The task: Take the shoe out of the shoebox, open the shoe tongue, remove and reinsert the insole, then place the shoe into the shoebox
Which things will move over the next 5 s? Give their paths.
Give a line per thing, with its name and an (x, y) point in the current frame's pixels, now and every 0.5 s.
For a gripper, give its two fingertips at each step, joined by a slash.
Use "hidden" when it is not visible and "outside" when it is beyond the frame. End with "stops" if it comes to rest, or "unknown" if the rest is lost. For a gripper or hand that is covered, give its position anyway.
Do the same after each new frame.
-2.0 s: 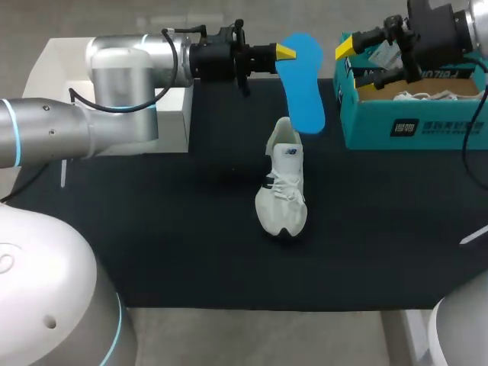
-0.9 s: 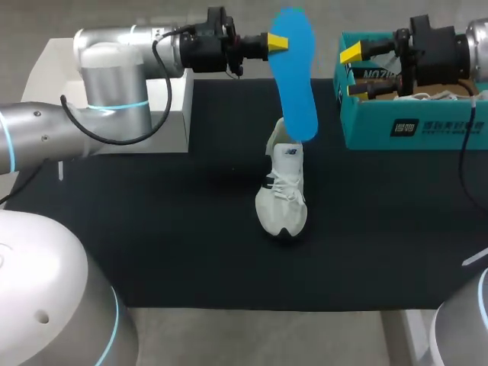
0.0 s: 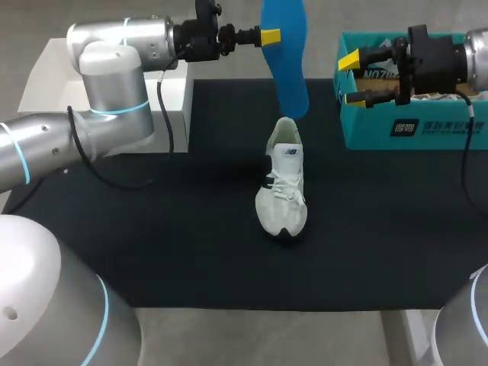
black and blue insole: (286, 52) (288, 47) (289, 45) (290, 45) (295, 41) (298, 37) (300, 35) (301, 36) (301, 37) (301, 38) (305, 46)
robot's left gripper: (280, 35)/(280, 36) (283, 41)/(283, 42) (283, 43)/(283, 45) (285, 48)/(285, 50) (291, 49)/(291, 51) (293, 59)/(292, 59) (296, 56)/(296, 56) (294, 53)/(294, 53) (295, 54)/(295, 54) (294, 52)/(294, 53) (294, 62)/(293, 63)
robot's right gripper: (338, 69)/(344, 98) (337, 70)/(343, 101) (337, 74)/(342, 104) (339, 75)/(343, 105) (338, 75)/(342, 106) (346, 63)/(350, 93) (335, 57)/(339, 86) (342, 63)/(346, 92) (340, 63)/(345, 92) (340, 56)/(345, 84) (340, 49)/(345, 77)

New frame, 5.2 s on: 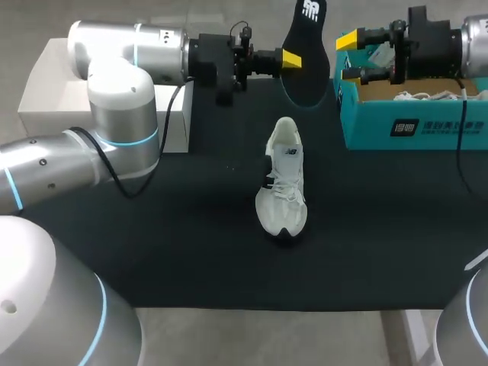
black and blue insole: (307, 50) (313, 53) (315, 54) (316, 56) (320, 57) (328, 55) (332, 60) (331, 54) (326, 41) (325, 37) (327, 35)
robot's left gripper: (300, 66)/(300, 67) (308, 67)/(308, 68) (310, 66)/(310, 67) (312, 68)/(311, 69) (308, 63)/(306, 76) (266, 59)/(258, 87) (204, 66)/(190, 97) (167, 85)/(149, 116) stops
robot's right gripper: (336, 48)/(340, 74) (324, 53)/(325, 66) (319, 57)/(320, 66) (319, 62)/(319, 63) (321, 61)/(321, 63) (332, 60)/(332, 62) (336, 66)/(336, 67) (335, 64)/(335, 66) (329, 54)/(329, 55) (329, 53)/(330, 53) (331, 50)/(331, 50)

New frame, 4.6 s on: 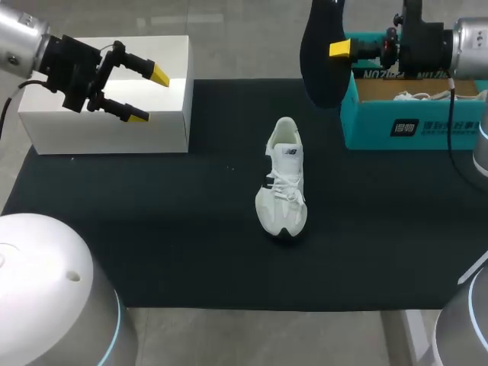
black and blue insole: (325, 37) (328, 35) (317, 41) (305, 47) (293, 54) (287, 67) (287, 71) (287, 75) (285, 87) (284, 97) (284, 108)
robot's right gripper: (329, 53)/(330, 53) (331, 51)/(331, 51) (316, 60)/(317, 60) (310, 64)/(310, 65) (297, 70)/(297, 70) (291, 86)/(291, 86) (291, 88)/(291, 88) (288, 93)/(289, 93) (289, 103)/(290, 103) (287, 113)/(288, 112) (287, 124)/(287, 124)

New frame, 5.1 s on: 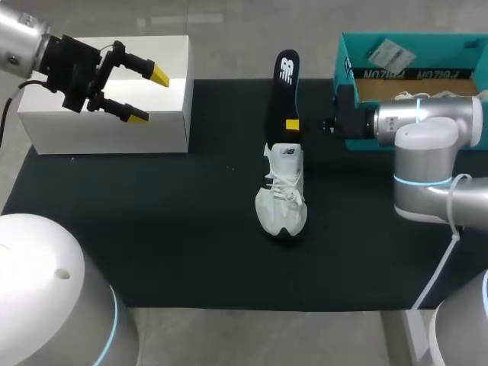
black and blue insole: (284, 111) (286, 121) (285, 129) (286, 130) (287, 130) (285, 133) (284, 143) (284, 146) (283, 151) (282, 157) (282, 160)
robot's right gripper: (287, 126)/(287, 126) (289, 137)/(289, 137) (286, 148)/(286, 148) (285, 148)/(287, 148) (288, 134)/(290, 134) (289, 138)/(289, 138) (286, 149)/(286, 149) (284, 143)/(288, 142) (289, 127)/(289, 127) (280, 145)/(280, 145) (280, 143)/(283, 143)

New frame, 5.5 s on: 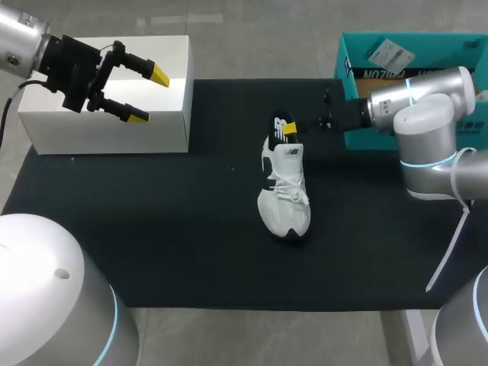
black and blue insole: (283, 163) (281, 172) (282, 175) (283, 175) (282, 180) stops
robot's right gripper: (284, 132)/(285, 132) (280, 146)/(280, 146) (279, 147)/(283, 147) (283, 137)/(286, 137) (280, 143)/(281, 143) (280, 147)/(281, 147) (274, 142)/(284, 142) (276, 130)/(285, 129) (290, 136)/(290, 136) (295, 134)/(295, 134) (280, 135)/(281, 135)

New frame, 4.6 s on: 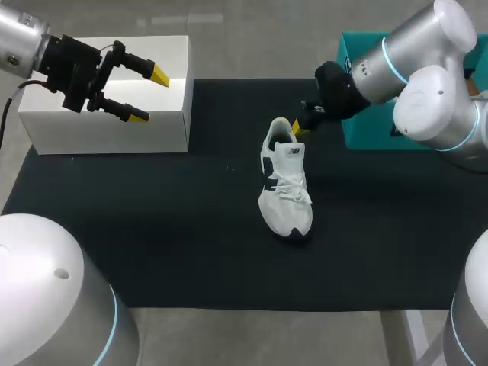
robot's right gripper: (294, 133)/(294, 133) (278, 137)/(278, 137) (279, 144)/(280, 144) (279, 155)/(279, 155) (281, 154)/(282, 154) (279, 159)/(279, 159) (279, 154)/(279, 154) (280, 153)/(280, 153) (278, 154)/(278, 154) (281, 166)/(281, 166) (282, 161)/(283, 161)

